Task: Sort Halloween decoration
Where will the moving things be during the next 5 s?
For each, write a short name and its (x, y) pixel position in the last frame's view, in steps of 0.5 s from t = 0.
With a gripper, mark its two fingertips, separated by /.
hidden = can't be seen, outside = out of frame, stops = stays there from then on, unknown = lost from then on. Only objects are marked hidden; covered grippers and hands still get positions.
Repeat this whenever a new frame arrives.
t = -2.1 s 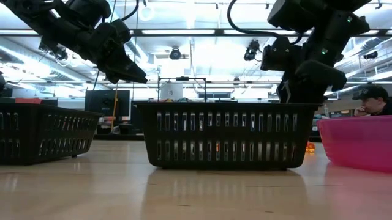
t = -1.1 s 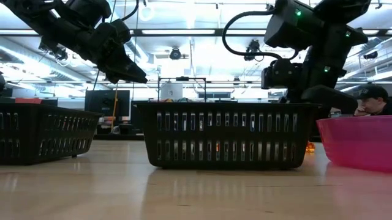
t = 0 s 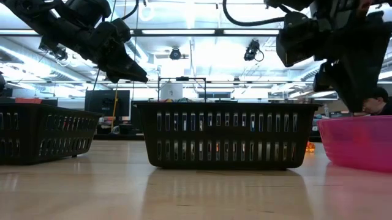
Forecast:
orange plastic spider: (309, 147) (309, 147) (309, 147) hidden hidden (356, 94) hidden hidden hidden hidden hidden
robot's right gripper: (367, 95)/(357, 110) (319, 110)/(319, 113) (302, 143)/(304, 138) (310, 153)/(311, 148) (310, 151)/(310, 149) (328, 107)/(326, 111) (375, 91)/(368, 98) (364, 97)/(358, 105) (290, 116)/(288, 115) (289, 138)/(287, 134) (290, 151)/(290, 148)

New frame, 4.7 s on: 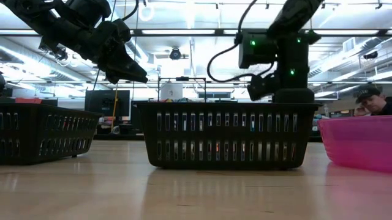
orange plastic spider: hidden hidden hidden (322, 95) (358, 104) hidden hidden hidden hidden hidden hidden
robot's right gripper: (290, 145)/(289, 142) (290, 151)/(289, 149) (284, 140)/(284, 139) (310, 95)/(310, 103) (368, 77)/(364, 91) (307, 107)/(306, 115) (257, 122)/(260, 122) (268, 151)/(270, 148) (269, 153)/(269, 151) (280, 118)/(280, 122) (376, 99)/(370, 108)

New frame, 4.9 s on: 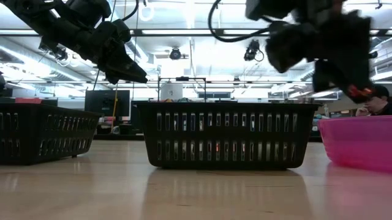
robot's right gripper: (368, 89)/(365, 100) outside/(387, 106) (286, 118)/(287, 119) (248, 126)/(248, 127) (245, 135)/(244, 134) (249, 144)/(246, 142) (249, 149)/(247, 146) (246, 159)/(245, 156) (252, 157)/(249, 155) (252, 157)/(251, 157) (252, 152)/(251, 151)

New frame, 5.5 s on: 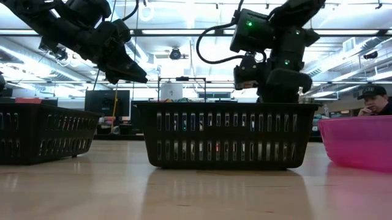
orange plastic spider: hidden hidden (344, 95) (358, 98) hidden hidden hidden hidden hidden hidden hidden
robot's right gripper: (267, 141)/(265, 142) (294, 115)/(292, 120) (342, 90)/(340, 100) (372, 90)/(366, 101) (373, 129)/(369, 136) (381, 117)/(375, 131) (303, 105)/(301, 113) (261, 132)/(262, 131) (255, 146)/(255, 142) (257, 153)/(256, 149) (258, 153)/(257, 152)

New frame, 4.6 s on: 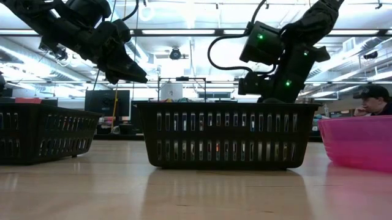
small black decoration: hidden hidden hidden hidden (188, 68) (171, 29) (162, 8) hidden hidden hidden (48, 65)
robot's left gripper: (144, 79)/(143, 76) (144, 79)/(143, 76) (142, 80)/(142, 77) (141, 76)/(140, 72) (132, 61)/(130, 56) (122, 54)/(119, 48) (119, 47)/(116, 42) stops
robot's right gripper: (257, 153)/(256, 149) (256, 152)/(256, 152) (237, 137)/(237, 137) (210, 105)/(211, 106) (187, 67)/(188, 69) (171, 30)/(172, 33) outside/(158, 1) outside outside (43, 23)/(49, 27) (51, 69)/(56, 71)

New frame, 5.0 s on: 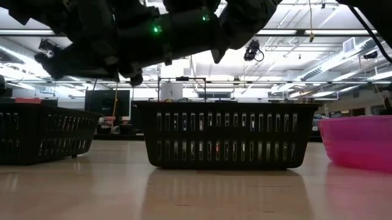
small black decoration: (48, 65) (59, 97) hidden hidden hidden hidden hidden hidden hidden hidden hidden
robot's right gripper: (51, 69)/(56, 71) (60, 95)/(65, 98) (61, 97)/(69, 102) (74, 79)/(86, 89) (161, 110)/(165, 110) (188, 141)/(191, 137) (191, 145)/(194, 142) (192, 155)/(194, 153) (189, 152)/(189, 152) (179, 143)/(179, 143) (171, 138)/(171, 138)

